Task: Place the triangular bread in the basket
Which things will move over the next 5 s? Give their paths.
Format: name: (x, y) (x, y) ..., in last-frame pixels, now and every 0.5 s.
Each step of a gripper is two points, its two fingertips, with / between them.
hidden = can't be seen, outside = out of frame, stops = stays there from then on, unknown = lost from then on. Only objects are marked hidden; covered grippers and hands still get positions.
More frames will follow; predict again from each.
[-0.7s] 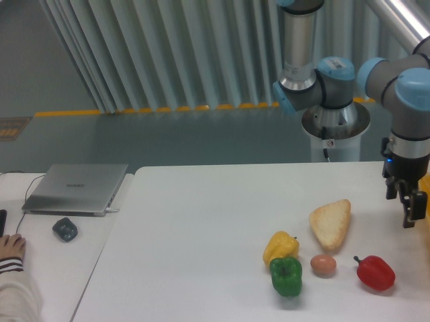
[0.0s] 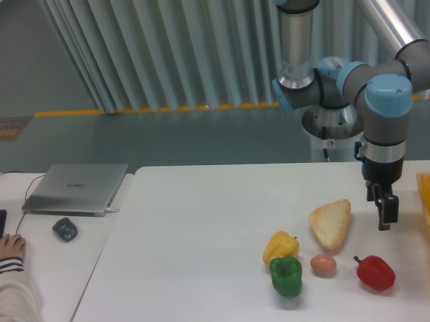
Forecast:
triangular bread: (331, 224) (331, 224) (331, 224) (329, 225) (329, 226) (331, 225) (335, 219) (359, 207) hidden hidden hidden
gripper: (383, 228)/(371, 202) (376, 228)/(358, 203) (357, 220)/(338, 196) (349, 220)/(328, 198) (349, 223)/(329, 200) (351, 224)/(340, 210) (348, 213)/(346, 211) (366, 200)/(364, 198) (428, 194)/(427, 191) outside outside

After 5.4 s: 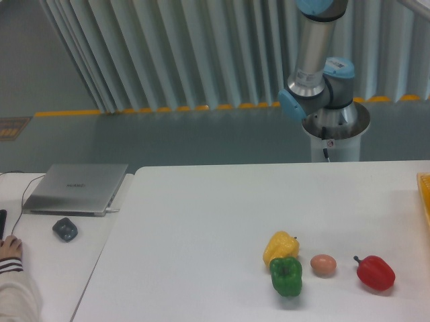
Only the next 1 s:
gripper: outside outside outside/(427, 189)

